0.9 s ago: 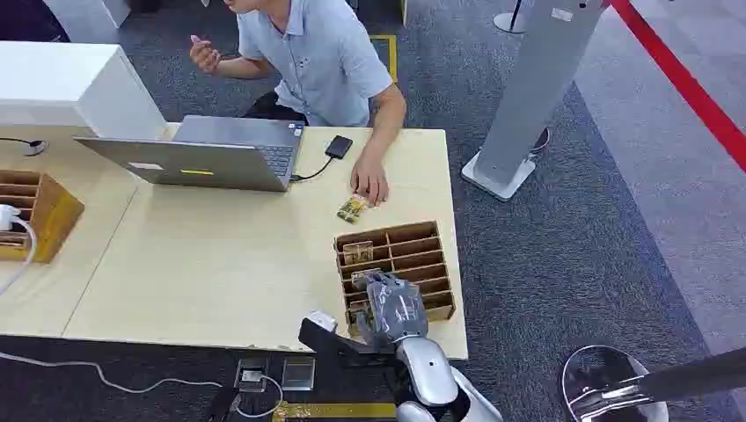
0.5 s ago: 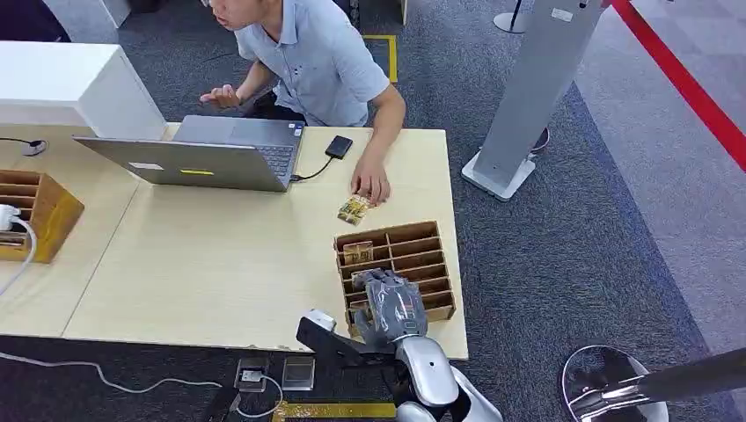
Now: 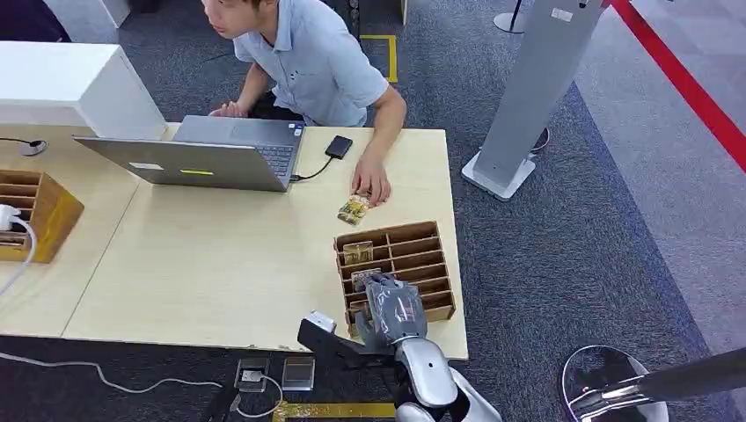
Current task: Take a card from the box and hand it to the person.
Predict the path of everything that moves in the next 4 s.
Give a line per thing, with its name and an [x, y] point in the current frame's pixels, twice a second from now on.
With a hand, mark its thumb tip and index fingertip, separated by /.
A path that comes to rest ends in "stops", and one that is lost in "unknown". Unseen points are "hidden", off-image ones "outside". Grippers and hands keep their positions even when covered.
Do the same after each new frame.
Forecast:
gold printed card: [362, 310] [362, 310] [362, 310] [365, 314] [366, 311] [375, 292] [385, 262] [361, 189] [369, 182]
human hand on the left: [211, 115]/[221, 119] [213, 112]/[223, 118] [216, 110]/[226, 118] [235, 54]/[246, 58] [232, 117]/[239, 120] [231, 116]/[239, 119] [229, 110]/[237, 116] [210, 27]/[227, 38] [202, 21]/[223, 28]
human hand on the right: [353, 192]/[360, 196] [352, 193]/[359, 198] [350, 192]/[356, 196] [350, 187]/[353, 191] [351, 194]/[358, 197] [352, 191]/[358, 195] [353, 187]/[359, 192] [362, 147]/[375, 155] [357, 168]/[363, 176]
robot hand: [360, 314]/[356, 286] [362, 316]/[358, 292] [362, 318]/[359, 298] [364, 317]/[362, 307] [365, 315]/[364, 308] [373, 296]/[372, 288] [382, 267]/[382, 259] [367, 194]/[367, 184] [373, 189]/[370, 177]

